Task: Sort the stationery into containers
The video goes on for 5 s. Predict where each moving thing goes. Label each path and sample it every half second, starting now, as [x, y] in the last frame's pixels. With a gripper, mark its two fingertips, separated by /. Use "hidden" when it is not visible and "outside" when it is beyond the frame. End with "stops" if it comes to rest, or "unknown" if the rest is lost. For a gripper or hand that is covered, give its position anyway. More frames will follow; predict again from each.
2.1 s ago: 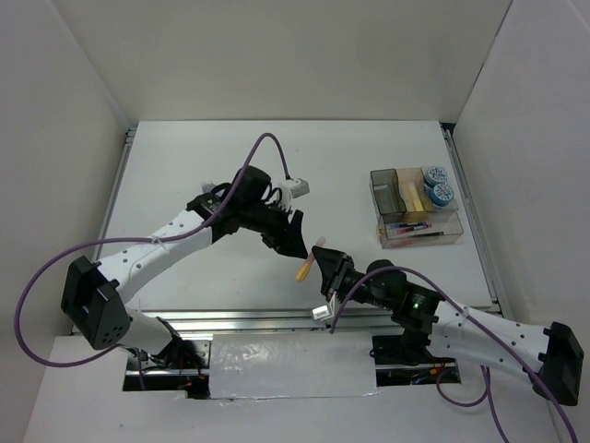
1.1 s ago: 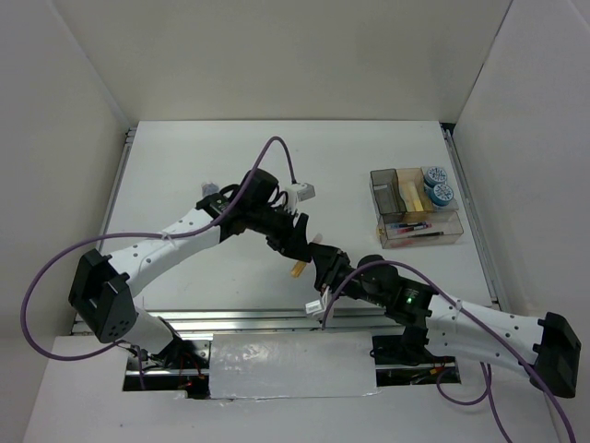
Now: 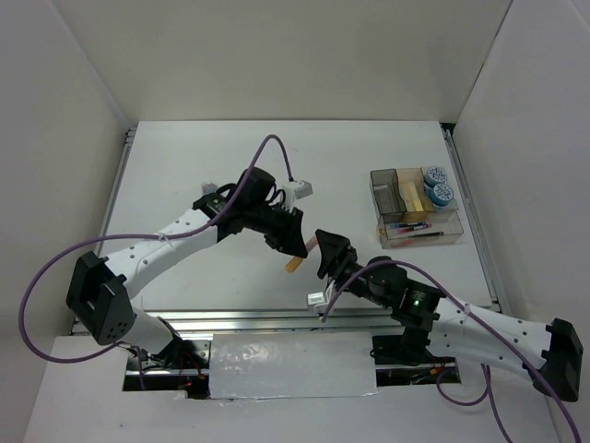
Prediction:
orange and pink highlighter: [303, 252] [289, 216] [294, 209] [295, 209] [304, 198] [364, 178] [412, 176] [417, 187] [410, 195] stops
robot's left gripper: [303, 251]/[307, 253] [289, 214]/[292, 216] [296, 208]/[298, 210] [297, 206]/[299, 207] [296, 202]/[299, 203] [270, 182]/[290, 186] [247, 186]/[272, 193] [217, 184]/[244, 189] [191, 191]/[219, 198] [192, 190]/[217, 199] [198, 183]/[220, 190]
robot's right gripper: [319, 246]/[315, 232] [331, 198]/[347, 175] [301, 192]/[313, 189] [294, 193]/[301, 194] [293, 185]/[297, 186] [363, 151]/[369, 151] [414, 159]/[420, 158] [409, 175]/[415, 173] [399, 183]/[414, 180] [394, 177]/[409, 173] [392, 179]/[407, 176]

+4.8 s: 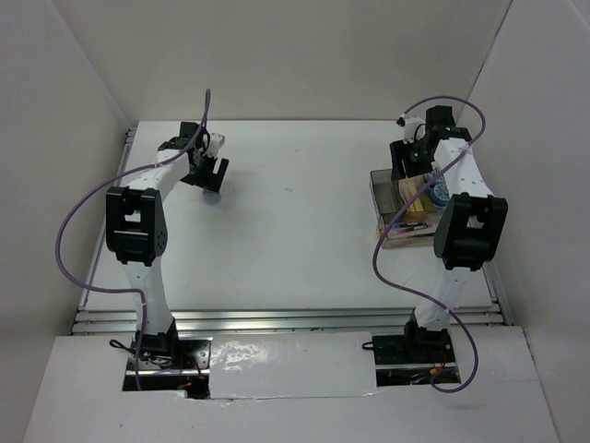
small clear jar of paper clips: [212, 194] [212, 194] [220, 190] [242, 167] [259, 176] [264, 181] [265, 183] [264, 182] [264, 181] [265, 180] [334, 166]
robot's left gripper: [194, 184]/[218, 192] [203, 188]/[220, 193] [214, 188]/[229, 189] [243, 170]/[238, 157] [261, 179]/[254, 166] [266, 184]/[259, 172] [266, 186]/[259, 174] [265, 183]/[257, 172] [266, 184]/[258, 172] [266, 184]/[258, 172] [235, 146]/[244, 140]
robot's right gripper: [392, 180]/[407, 176] [392, 175]/[407, 171] [368, 165]/[392, 153] [303, 166]/[321, 138] [263, 189]/[274, 156] [264, 200]/[271, 165] [268, 195]/[272, 171] [264, 196]/[269, 175] [264, 198]/[272, 168] [263, 193]/[268, 171] [330, 171]/[341, 154]

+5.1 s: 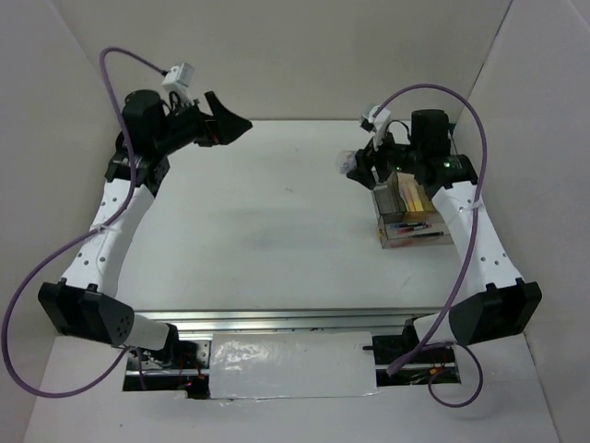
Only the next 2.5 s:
small clear jar of paper clips: [349, 163] hidden hidden hidden hidden [386, 200]
robot's left gripper: [228, 124]/[250, 123] [208, 183]/[236, 186] [210, 184]/[238, 188] [212, 184]/[239, 188] [211, 185]/[239, 189] [199, 199]/[228, 204]
robot's right gripper: [347, 173]/[359, 156] [384, 197]/[394, 184] [390, 196]/[399, 182] [386, 203]/[392, 188] [386, 208]/[394, 185] [402, 185]/[431, 164]

